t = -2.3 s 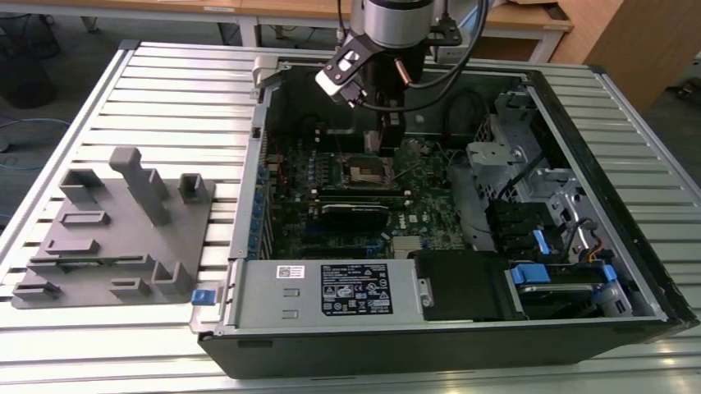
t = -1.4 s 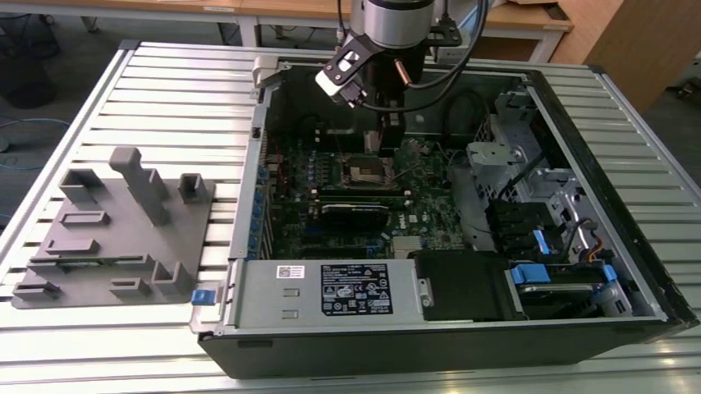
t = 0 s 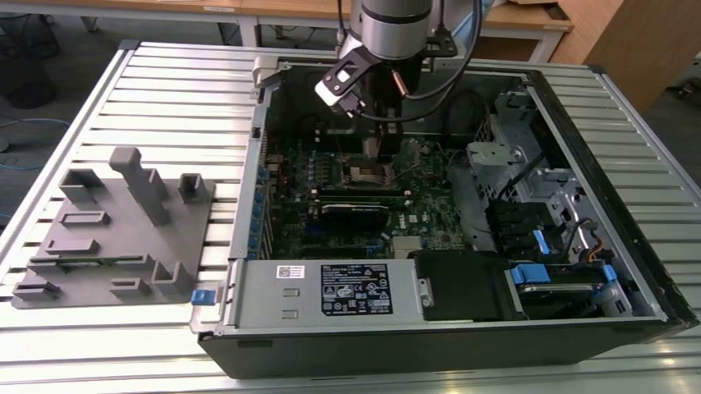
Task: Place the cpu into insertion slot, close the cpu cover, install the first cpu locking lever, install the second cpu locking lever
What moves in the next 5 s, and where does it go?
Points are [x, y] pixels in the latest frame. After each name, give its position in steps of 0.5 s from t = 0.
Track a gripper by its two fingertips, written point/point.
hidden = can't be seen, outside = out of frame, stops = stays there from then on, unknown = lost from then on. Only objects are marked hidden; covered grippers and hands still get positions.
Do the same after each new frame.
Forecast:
cpu chip: [379, 156] [377, 160] [376, 163] [374, 166] [373, 168] [372, 170] [371, 171] stops
gripper: [383, 171]/[381, 150] [382, 172]/[379, 152] [379, 175]/[376, 154] [378, 178]/[375, 158] [377, 180]/[374, 160] [376, 182]/[373, 162] [375, 182]/[372, 162] stops

